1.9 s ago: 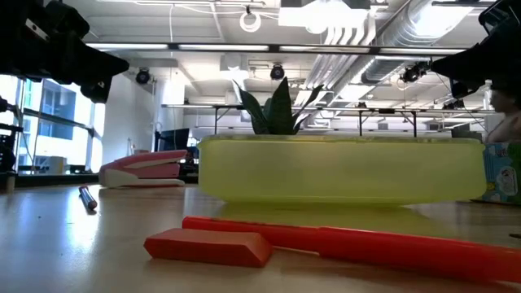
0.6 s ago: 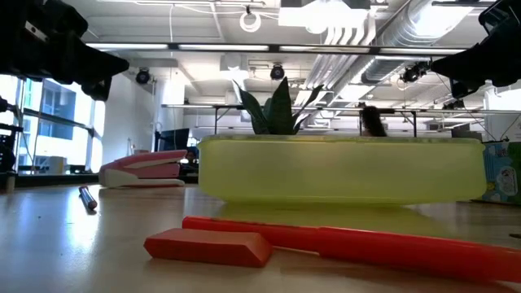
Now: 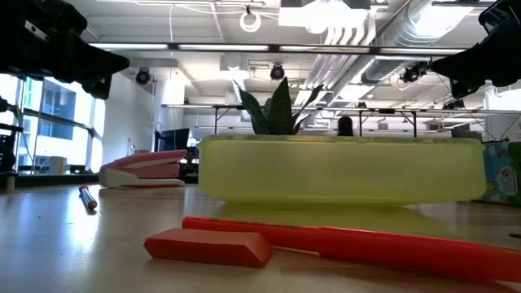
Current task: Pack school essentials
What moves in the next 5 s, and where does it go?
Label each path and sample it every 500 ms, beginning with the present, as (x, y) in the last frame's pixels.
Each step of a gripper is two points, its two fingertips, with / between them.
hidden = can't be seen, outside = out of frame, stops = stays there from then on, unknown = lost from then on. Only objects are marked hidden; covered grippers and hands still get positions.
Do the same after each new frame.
green pencil: (87, 198) (87, 198) (87, 198) (87, 198) (87, 198) (87, 198) (87, 198) (87, 198) (88, 198) (88, 198) (130, 195)
robot's left gripper: (128, 63)/(128, 63) (125, 60)/(123, 58) (130, 49)/(118, 40) (133, 10)/(121, 1) (158, 42)/(147, 35) (113, 91)/(94, 89) (107, 124)/(83, 125) (107, 162)/(84, 165) (104, 182)/(81, 186) (99, 192)/(83, 195) (85, 194)/(83, 194)

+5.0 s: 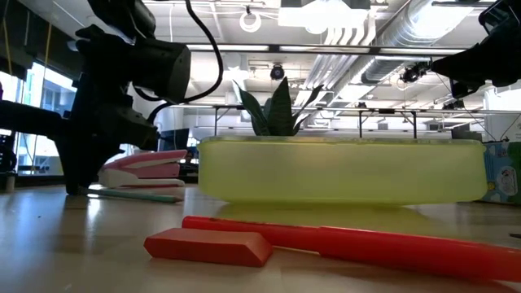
green pencil: (130, 195) (144, 161) (193, 102) (241, 60) (283, 57) (299, 80) (306, 93) hidden hidden hidden hidden
robot's left gripper: (85, 194)/(83, 194) (94, 167)/(91, 168) (148, 133)/(147, 133) (207, 111)/(206, 111) (247, 126)/(245, 127) (249, 144)/(247, 145) (245, 160)/(243, 161) (247, 159)/(242, 163) (246, 144)/(239, 149) (218, 70)/(209, 67) (178, 92)/(170, 89)

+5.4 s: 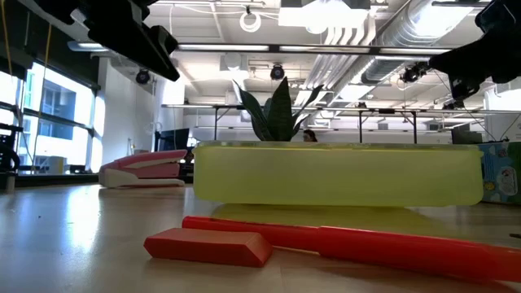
robot's left gripper: (183, 80)/(176, 77) (183, 80)/(176, 77) (182, 81)/(176, 78) (180, 84)/(173, 81) (180, 84)/(172, 81) (200, 66)/(194, 63) (205, 67)/(201, 64) stops
robot's right gripper: (429, 64)/(429, 64) (438, 22)/(438, 22) (441, 55)/(441, 55) (467, 71)/(467, 71) outside outside outside outside outside outside outside

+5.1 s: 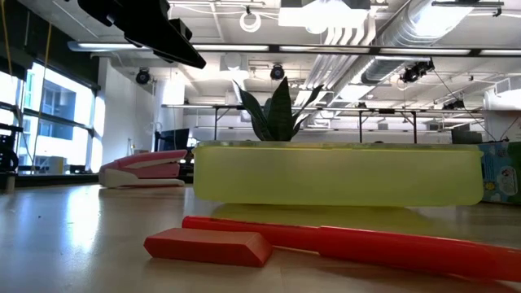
orange pencil: hidden hidden (310, 92) (304, 114) (300, 120) hidden hidden hidden hidden hidden hidden
robot's left gripper: (205, 66)/(201, 64) (204, 68)/(200, 65) (176, 98)/(172, 95) (173, 100)/(170, 97) (169, 102)/(166, 97) stops
robot's right gripper: outside outside (381, 132)/(381, 132) (379, 142)/(378, 142) (384, 156)/(383, 156) (383, 167)/(381, 166) (395, 173)/(384, 167) (411, 148)/(400, 145) (364, 58)/(358, 72) (406, 47)/(389, 95) (428, 121)/(402, 157)

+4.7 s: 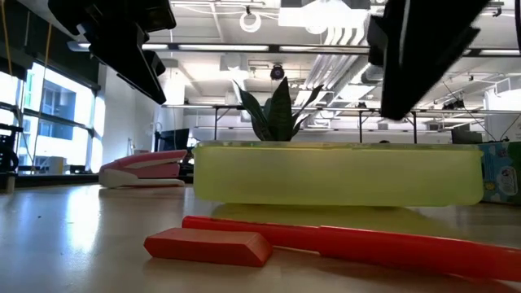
red pen: (360, 246) (360, 246) (360, 246) (339, 241) (323, 234) (326, 232) (354, 204) (326, 95) (322, 154) hidden hidden
red eraser: (208, 247) (208, 247) (208, 247) (208, 247) (208, 247) (208, 247) (215, 263) stops
robot's right gripper: (416, 80)/(395, 121) (426, 135)/(401, 167) (443, 252)/(406, 245) (451, 277)/(419, 256) (454, 274)/(438, 263) (457, 274)/(445, 267) (478, 208)/(462, 204) (399, 99)/(393, 98) (387, 136)/(384, 132) (385, 168)/(381, 165) (387, 168)/(376, 158)

